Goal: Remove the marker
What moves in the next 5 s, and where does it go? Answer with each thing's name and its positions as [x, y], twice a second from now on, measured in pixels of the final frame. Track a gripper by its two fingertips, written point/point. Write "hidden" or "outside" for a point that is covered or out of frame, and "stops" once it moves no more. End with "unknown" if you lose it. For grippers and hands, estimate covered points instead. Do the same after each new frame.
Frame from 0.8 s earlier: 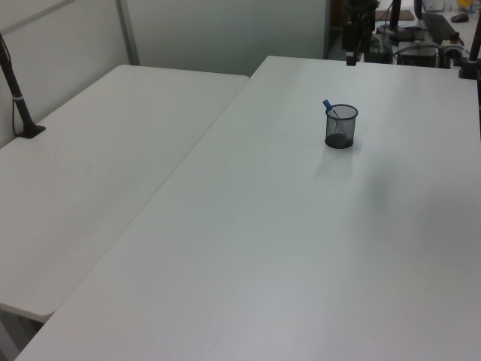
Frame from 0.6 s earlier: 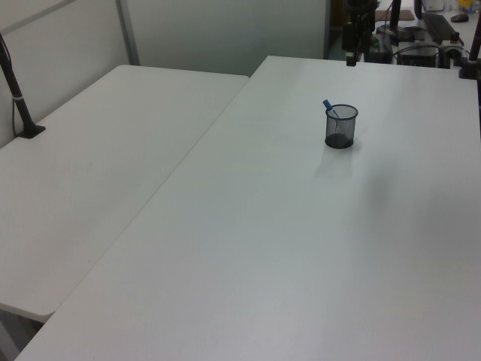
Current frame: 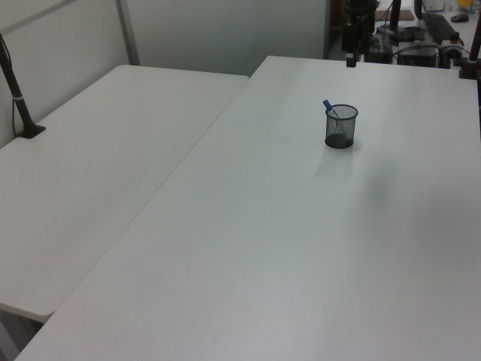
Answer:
white marker with blue cap: [337, 120] [337, 120] [337, 120] [337, 120] [337, 120] [337, 120] [337, 120] [328, 90] [324, 81] [331, 123] [349, 168]
gripper: [364, 54]/[351, 66] [361, 53]/[348, 65] [346, 55]/[331, 66] [336, 75]/[325, 87] [334, 90]/[327, 102] [328, 101]/[322, 111] [325, 106]/[323, 109] [318, 76]/[316, 79] [313, 57]/[311, 59] [313, 105]/[311, 108] [327, 161]/[326, 165]

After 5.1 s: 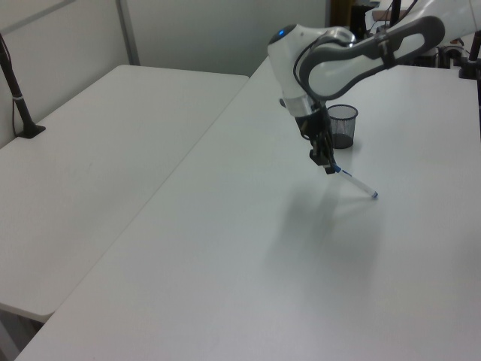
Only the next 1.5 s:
white marker with blue cap: [354, 180] [358, 194] [357, 201] [359, 196]
gripper: [332, 169]/[331, 172] [337, 178]/[335, 186] [333, 168]/[328, 180] [337, 90]/[323, 105]

